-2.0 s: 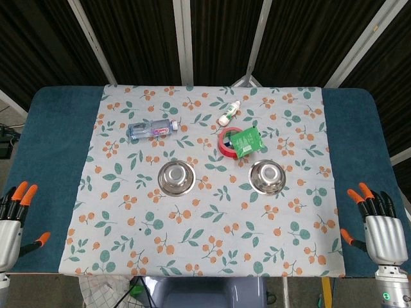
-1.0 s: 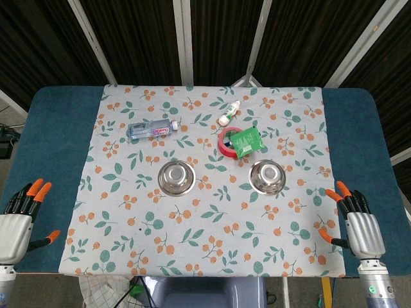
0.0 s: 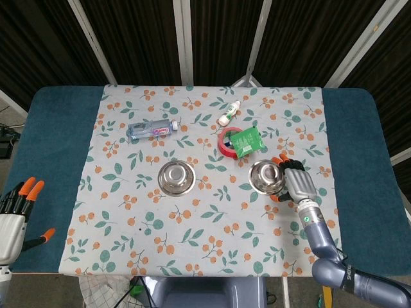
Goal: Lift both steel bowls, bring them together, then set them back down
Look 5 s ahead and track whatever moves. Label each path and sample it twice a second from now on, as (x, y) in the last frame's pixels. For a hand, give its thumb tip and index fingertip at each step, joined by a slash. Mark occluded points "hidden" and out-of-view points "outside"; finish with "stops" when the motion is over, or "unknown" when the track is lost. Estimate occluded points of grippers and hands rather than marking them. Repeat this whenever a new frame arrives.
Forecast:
steel bowl: (267, 177) (267, 177) (266, 179) (265, 182) (263, 182) (267, 178) (279, 169) (292, 164) (297, 161) (305, 158) (312, 157)
left robot hand: (54, 230)/(43, 182) (51, 228)/(38, 180) (50, 228)/(37, 180) (51, 228)/(37, 180) (52, 228)/(38, 180) (71, 219)/(66, 170) (111, 201)/(117, 154) (146, 195)/(156, 153) (160, 196)/(174, 155) (173, 197)/(187, 159) (179, 196)/(192, 163)
right robot hand: (271, 196)/(273, 158) (263, 195)/(262, 158) (262, 196)/(262, 160) (261, 197)/(261, 161) (259, 197)/(259, 163) (264, 193)/(264, 159) (276, 185)/(278, 149) (287, 180)/(292, 143) (292, 179)/(297, 141) (299, 176)/(305, 139) (306, 174)/(312, 137)

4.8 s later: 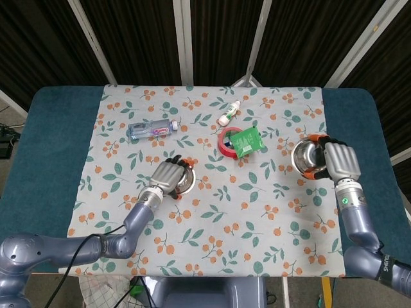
steel bowl: (177, 178) (174, 179) (171, 179) (168, 178) (170, 169) (164, 155) (161, 145) (166, 151) (175, 157) (180, 160) (186, 166)
steel bowl: (310, 157) (315, 157) (315, 157) (316, 157) (313, 153) (291, 146) (269, 142) (253, 145) (240, 150) (223, 159) (208, 164)
left robot hand: (179, 197)/(193, 162) (180, 196)/(191, 165) (176, 196)/(186, 167) (172, 195)/(181, 167) (178, 187)/(185, 158) (173, 175)/(174, 141) (169, 166)/(165, 128) (174, 172)/(169, 133) (184, 179)/(179, 141) (188, 182)/(183, 144) (195, 187)/(191, 149)
right robot hand: (305, 175)/(310, 137) (308, 174)/(315, 137) (308, 174)/(315, 137) (310, 174)/(318, 137) (306, 169)/(315, 132) (285, 162)/(292, 125) (266, 157)/(270, 121) (250, 162)/(251, 124) (238, 166)/(239, 129) (221, 175)/(223, 137) (208, 182)/(207, 143)

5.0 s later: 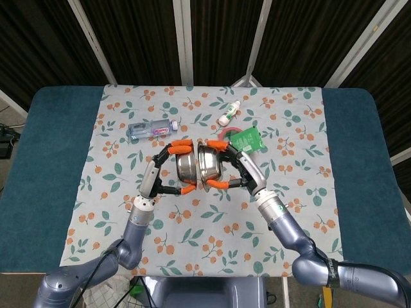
steel bowl: (186, 166) (187, 166) (183, 164) (187, 167) (173, 159) (146, 146) (135, 163) (147, 172) (160, 174) (165, 178) (168, 179)
steel bowl: (208, 164) (205, 166) (208, 165) (205, 168) (228, 153) (250, 153) (257, 163) (260, 168) (265, 170) (269, 172) (269, 174)
green packet: (247, 142) (247, 142) (247, 142) (247, 142) (247, 142) (247, 142) (247, 142) (247, 143) (248, 148) stops
left robot hand: (195, 187)/(191, 149) (195, 187)/(189, 149) (193, 185)/(186, 148) (196, 188)/(191, 150) (184, 182)/(176, 144) (157, 164)/(152, 130) (146, 177)/(143, 147) (158, 184)/(157, 156) (171, 186)/(171, 158) (175, 190)/(176, 156) (178, 190)/(180, 149)
right robot hand: (208, 182)/(207, 143) (201, 184)/(202, 146) (205, 183)/(205, 145) (201, 187)/(202, 148) (223, 171)/(225, 133) (246, 173)/(246, 133) (258, 181)/(250, 146) (262, 185)/(251, 153) (267, 186)/(256, 154) (271, 189)/(261, 157) (270, 191)/(260, 155)

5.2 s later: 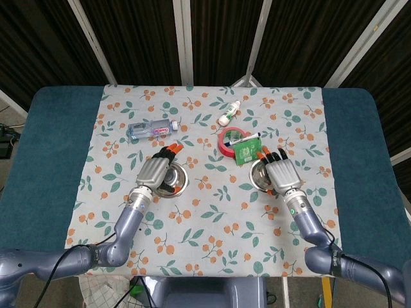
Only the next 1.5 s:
left robot hand: (179, 189)/(182, 146) (155, 176)/(157, 130) (76, 190)/(71, 140) (53, 223)/(42, 172)
right robot hand: (268, 192)/(258, 153) (297, 162)/(300, 119) (341, 162)/(356, 115) (340, 206)/(346, 158)

